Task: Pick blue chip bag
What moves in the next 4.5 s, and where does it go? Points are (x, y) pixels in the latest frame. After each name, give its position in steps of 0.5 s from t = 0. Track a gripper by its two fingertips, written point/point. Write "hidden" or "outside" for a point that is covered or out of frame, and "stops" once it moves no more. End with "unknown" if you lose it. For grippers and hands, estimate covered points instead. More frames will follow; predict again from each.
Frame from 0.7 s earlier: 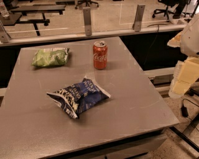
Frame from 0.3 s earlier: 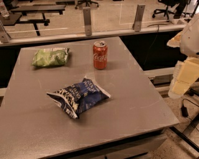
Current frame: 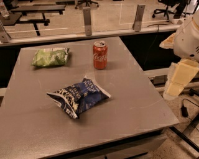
blue chip bag: (79, 97) (79, 97) (79, 97) (79, 97) (79, 97) (79, 97) (79, 97) (77, 99) (74, 104) (72, 98)
robot gripper: (160, 46)/(167, 98) (142, 50)/(151, 99) (126, 54)/(137, 102) (112, 59)/(124, 106) (100, 64)/(113, 110) (89, 69)/(103, 115) (80, 75)/(94, 117) (74, 83)/(85, 115) (73, 92)/(76, 108) (70, 87)/(74, 100)

